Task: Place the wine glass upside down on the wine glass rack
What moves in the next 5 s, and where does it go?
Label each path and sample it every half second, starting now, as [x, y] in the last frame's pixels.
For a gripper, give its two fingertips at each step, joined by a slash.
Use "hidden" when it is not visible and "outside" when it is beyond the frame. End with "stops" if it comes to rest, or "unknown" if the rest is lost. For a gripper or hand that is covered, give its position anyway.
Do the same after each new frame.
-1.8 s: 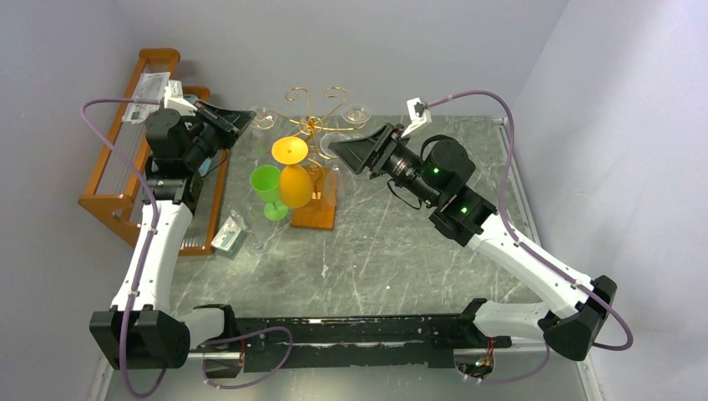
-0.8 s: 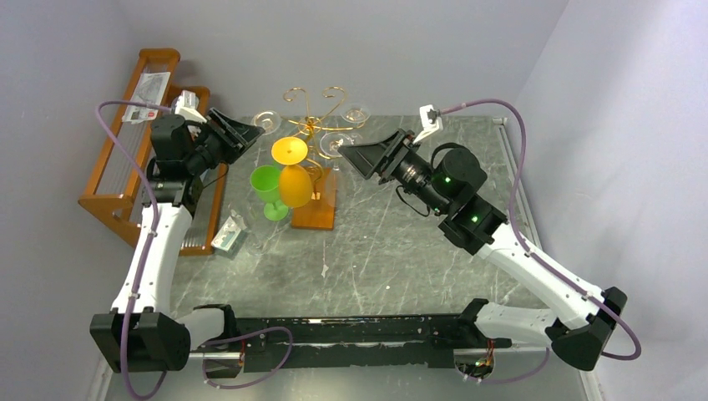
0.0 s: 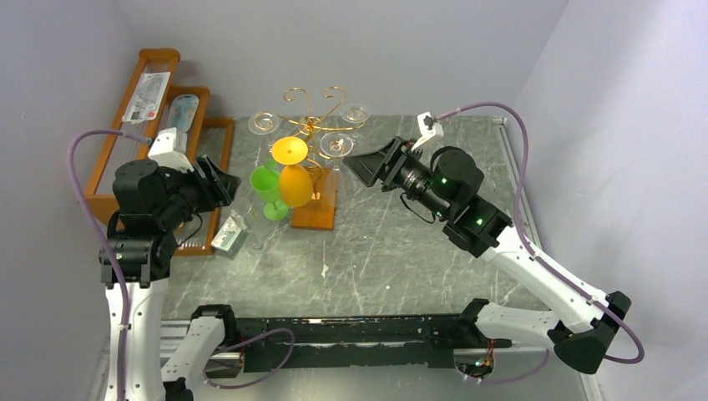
clear champagne flute: [247, 225] [247, 225] [247, 225] [258, 222] [296, 226] [322, 211] [330, 191] [345, 167] [375, 155] [388, 155] [384, 160]
robot's left gripper: [217, 183]/[238, 180] [241, 209]/[255, 206] [251, 209]/[260, 207] [262, 212]/[262, 212] [285, 223]/[285, 223] [299, 204]/[299, 204] [296, 187]/[296, 188] [306, 165]/[306, 165] [330, 152]/[330, 152] [343, 161]/[343, 162] [343, 171]/[342, 171]
robot's right gripper: [346, 159]/[359, 158] [350, 167]/[364, 167] [351, 167]/[366, 169] [354, 168]/[368, 170] [365, 183]/[377, 189] [376, 190]/[389, 203] [395, 187]/[405, 202] [408, 176]/[411, 185] [393, 165]/[395, 168] [404, 147]/[400, 155] [400, 145]/[399, 147]

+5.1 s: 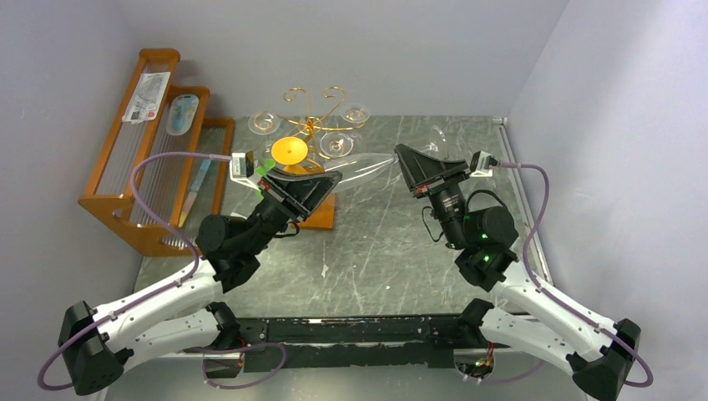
clear champagne flute: [383, 162] [385, 169] [406, 182] [394, 202] [372, 213] [368, 217] [370, 216] [368, 218] [361, 223] [338, 223] [274, 204]
robot's left gripper: [339, 174]/[339, 174] [331, 180]/[329, 186] [317, 176]/[328, 187] [340, 186]/[352, 205] [350, 198]/[360, 209] [355, 197]/[366, 201] [354, 201]/[363, 202] [364, 211]/[367, 211] [363, 217]/[363, 217] [336, 225]/[337, 225] [269, 219]/[269, 218]
robot's right gripper: [398, 145]/[398, 146] [401, 150]/[401, 150] [406, 169]/[406, 168] [377, 197]/[377, 197] [361, 211]/[361, 210] [360, 220]/[360, 220] [360, 212]/[360, 212] [356, 218]/[356, 217] [356, 225]/[360, 208] [369, 235]/[375, 207] [372, 206]/[386, 184]

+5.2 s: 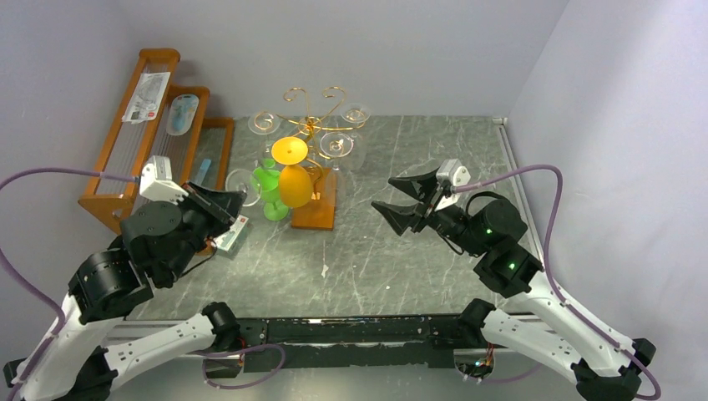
clear champagne flute: [246, 196] [249, 149] [252, 102] [258, 75] [266, 81] [274, 88] [280, 94] [284, 99] [293, 102] [300, 96] [299, 92]
robot's left gripper: [243, 194]/[244, 193] [249, 140]/[250, 139] [244, 76]/[245, 75] [267, 70]/[268, 69] [279, 77]/[280, 77] [282, 82]/[282, 81] [277, 88]/[278, 87] [283, 93]/[283, 92] [293, 94]/[293, 93] [302, 81]/[302, 81] [296, 79]/[296, 79]
robot's right gripper: [373, 201]/[388, 180] [372, 196]/[387, 176] [371, 190]/[387, 174] stops

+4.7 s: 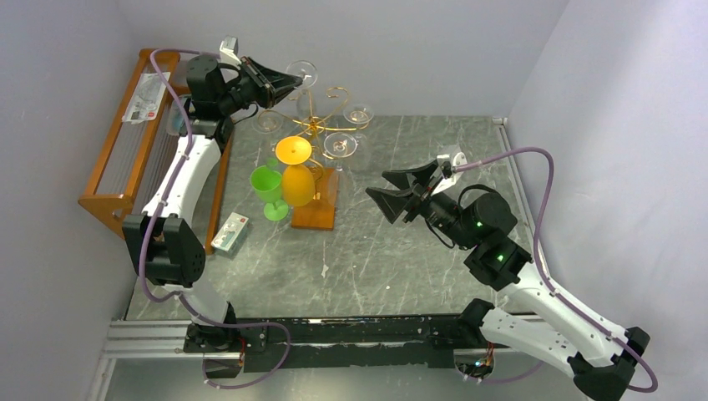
clear champagne flute: [302, 93] [296, 92] [290, 96] [288, 100] [285, 104] [286, 108] stops
robot's left gripper: [302, 81]/[302, 80] [295, 80]/[295, 79] [288, 84]/[288, 83] [283, 88]/[283, 87] [280, 92]/[280, 92] [276, 97]/[276, 94] [262, 108]/[268, 94] [210, 132]/[227, 113] [223, 187]/[246, 175] [248, 192]/[266, 186] [251, 194]/[253, 194]

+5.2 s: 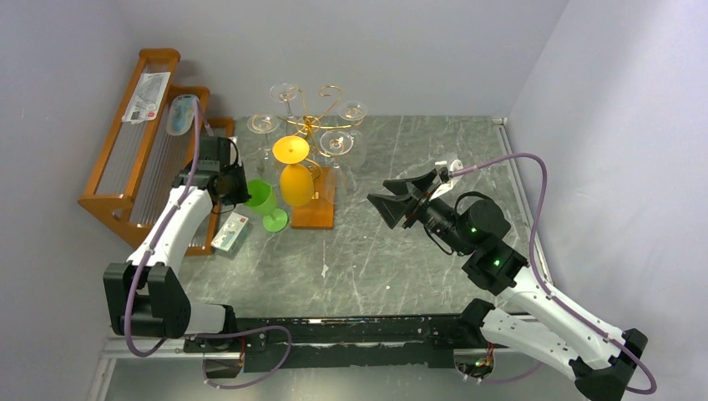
green wine glass: [265, 204] [272, 209] [281, 216] [318, 235] [344, 189] [369, 143] [379, 141] [390, 151] [392, 169] [391, 188] [391, 208]
robot's left gripper: [247, 200]/[248, 199] [245, 207]/[246, 207] [258, 208]/[259, 208] [299, 221]/[299, 222] [302, 153]/[302, 153] [335, 133]/[335, 134] [349, 136]/[349, 136] [361, 145]/[361, 145] [357, 149]/[360, 157] [334, 175]/[349, 192] [348, 185]/[359, 200]
robot's right gripper: [370, 194]/[383, 181] [370, 194]/[383, 182] [370, 185]/[383, 179] [383, 175]/[397, 173] [409, 170]/[420, 165] [390, 167]/[393, 162] [414, 144]/[407, 138] [412, 134]/[406, 131] [411, 131]/[411, 131] [429, 155]/[429, 155] [391, 194]/[392, 194]

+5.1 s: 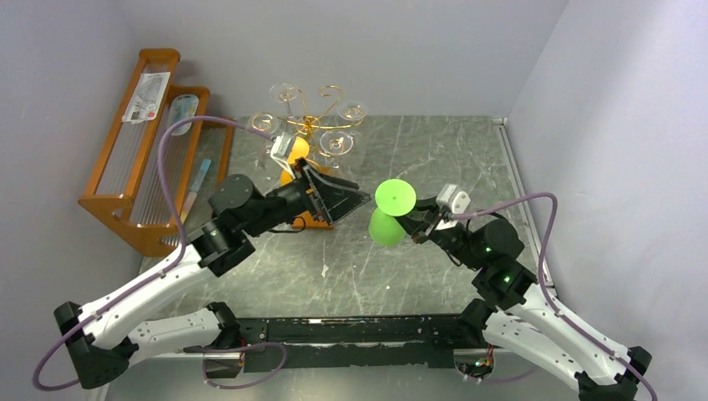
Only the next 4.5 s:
green wine glass: [391, 213] [392, 213] [394, 209] [402, 177] [367, 104] [342, 55] [330, 65] [320, 90] [318, 95] [316, 98]
robot's left gripper: [357, 186]/[368, 196] [382, 203]/[387, 204] [390, 205]/[390, 205] [398, 184]/[398, 184] [359, 102]/[359, 103] [331, 46]/[332, 46] [326, 65]/[326, 65] [321, 82]/[321, 82] [317, 83]/[317, 82] [316, 90]/[317, 89]
robot's right gripper: [386, 201]/[387, 200] [389, 205]/[390, 205] [386, 204]/[386, 203] [387, 212]/[406, 180] [416, 211]/[441, 177] [405, 207]/[428, 176] [401, 208]/[423, 177] stops

